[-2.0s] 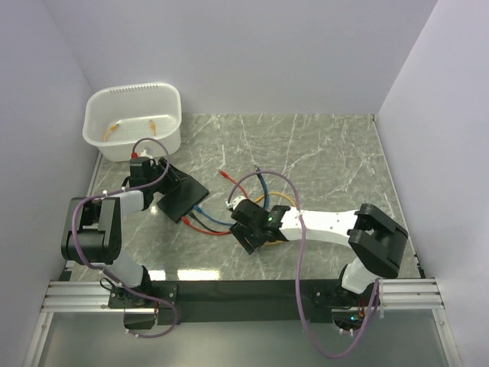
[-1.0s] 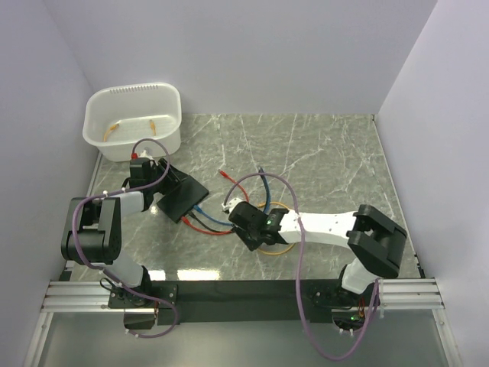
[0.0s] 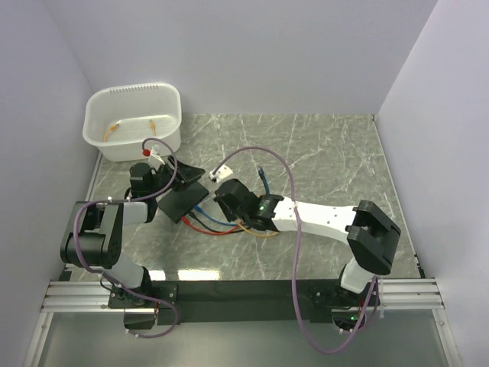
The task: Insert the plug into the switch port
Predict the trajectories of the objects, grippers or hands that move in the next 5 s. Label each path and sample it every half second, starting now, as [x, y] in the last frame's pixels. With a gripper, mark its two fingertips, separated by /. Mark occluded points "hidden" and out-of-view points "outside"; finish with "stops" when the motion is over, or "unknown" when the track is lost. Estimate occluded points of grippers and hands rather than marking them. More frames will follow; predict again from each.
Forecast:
yellow ethernet cable: [258, 219] [257, 215] [257, 214] [256, 213] [253, 210] [253, 210] [253, 211] [253, 211] [253, 211] [254, 213] [258, 213]
robot's left gripper: [200, 176]/[204, 170] [211, 177]/[216, 173] [214, 177]/[215, 175] [216, 176]/[217, 176] [217, 176]/[218, 176] [219, 176]/[219, 176] [220, 180]/[220, 180] [220, 181]/[220, 181] [220, 181]/[220, 181] [211, 171]/[216, 171] [184, 176]/[193, 169]
robot's right gripper: [225, 206]/[225, 206] [221, 196]/[221, 196] [220, 194]/[220, 194] [219, 194]/[219, 194] [236, 172]/[243, 171] [219, 190]/[222, 187] [217, 193]/[220, 191] [217, 193]/[218, 192] [217, 193]/[218, 193] [217, 197]/[218, 196] [220, 207]/[222, 206]

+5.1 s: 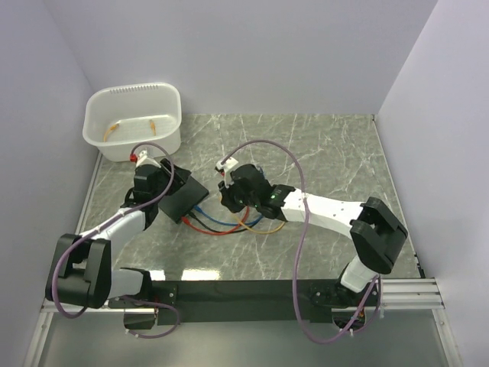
yellow ethernet cable: [258, 213] [259, 205] [254, 204] [254, 204] [253, 204] [250, 204] [247, 204] [244, 206] stops
robot's left gripper: [180, 178]/[189, 172] [166, 184]/[174, 176] [159, 189]/[165, 181] [166, 189]/[170, 183] [173, 185]/[177, 180] [177, 184]/[181, 180] stops
robot's right gripper: [223, 202]/[224, 201] [222, 192]/[223, 191] [218, 200]/[219, 199] [218, 199]/[219, 198] [219, 204]/[220, 203] [215, 205]/[216, 204] [213, 207]/[214, 206] [210, 212]/[211, 211] [210, 209]/[211, 208] stops

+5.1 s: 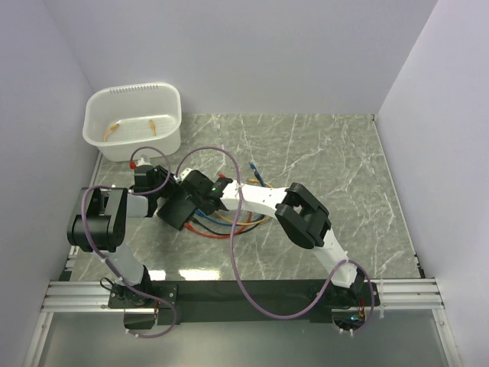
black network switch: [180, 206] [179, 206] [179, 206] [183, 208] [187, 209] [194, 213] [201, 218] [203, 217] [203, 216] stops
yellow ethernet cable: [243, 206] [244, 205] [243, 202] [244, 203] [248, 205] [254, 207] [258, 208] [260, 206] stops
red ethernet cable: [226, 213] [225, 212] [225, 212] [228, 213] [231, 215] [237, 219] [243, 222] [246, 220] [247, 219] stops
blue ethernet cable: [241, 205] [241, 204] [241, 204] [242, 205] [245, 206] [251, 209] [258, 212] [260, 211] [262, 209] stops
black ethernet cable: [238, 213] [238, 213] [238, 213] [241, 214] [244, 216] [250, 219] [257, 222] [259, 220] [261, 219] stops
robot's left gripper: [180, 183]/[184, 179] [181, 182]/[184, 178] [181, 181]/[185, 177] [184, 181]/[188, 177] [196, 181]/[199, 178] [203, 185]/[206, 181] [208, 189]/[211, 186] [209, 188]/[212, 186] [208, 186]/[212, 184] stops
robot's right gripper: [208, 208]/[209, 207] [207, 208]/[208, 206] [207, 206]/[208, 205] [208, 207]/[209, 205] [217, 210]/[217, 209] [223, 214]/[224, 213] [230, 217]/[230, 216] [230, 216]/[231, 214] [229, 212]/[230, 211] stops

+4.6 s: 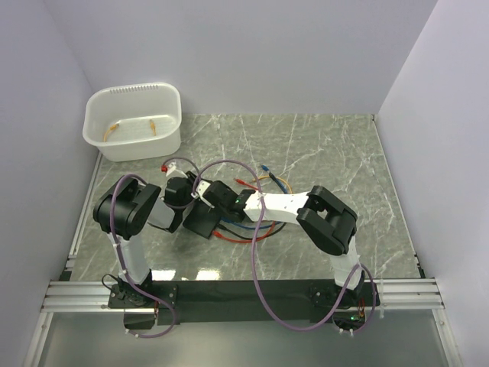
black network switch: [204, 214] [203, 213] [201, 212] [199, 212] [199, 213] [199, 213] [202, 210] [216, 192] [246, 168] stops
yellow ethernet cable: [261, 203] [261, 203] [260, 204] [259, 209] [258, 210] [258, 210] [259, 209] [272, 200] [296, 193] stops
red ethernet cable: [249, 217] [248, 217] [246, 218] [242, 223] [241, 224] [241, 224] [243, 222] [256, 210] [274, 197] stops
blue ethernet cable: [263, 207] [262, 207] [261, 209] [259, 214] [258, 216] [258, 216] [260, 214] [273, 205] [292, 199] stops
black ethernet cable: [262, 217] [261, 217] [259, 218] [256, 223] [255, 225] [255, 225] [256, 223] [269, 213] [287, 204] stops
robot's left gripper: [209, 185]/[213, 183] [210, 183]/[214, 181] [211, 181]/[215, 179] [204, 179]/[210, 176] [189, 152]/[197, 148] [158, 170]/[171, 161] [153, 174]/[165, 165] [151, 176]/[163, 167] [151, 176]/[163, 167] [158, 175]/[170, 167] [163, 179]/[182, 166]
robot's right gripper: [230, 211]/[231, 209] [230, 211]/[231, 209] [228, 211]/[229, 210] [207, 195]/[213, 187] [231, 193]/[251, 179] [198, 248]/[207, 234] [175, 241]/[179, 236] [188, 217]/[194, 213] [236, 153]/[241, 152] [236, 143]/[253, 139] [283, 186]/[304, 186]

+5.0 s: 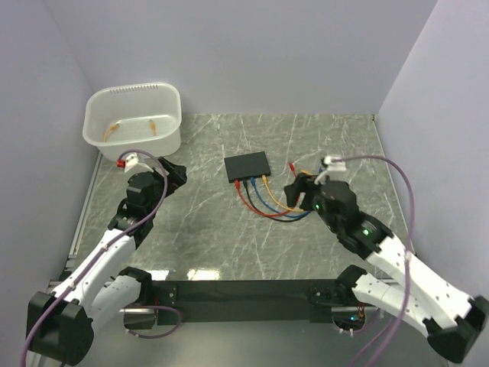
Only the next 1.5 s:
robot's right gripper: [285, 187]/[306, 187] [304, 195]/[324, 199] [308, 193]/[328, 199] [301, 197]/[321, 202]

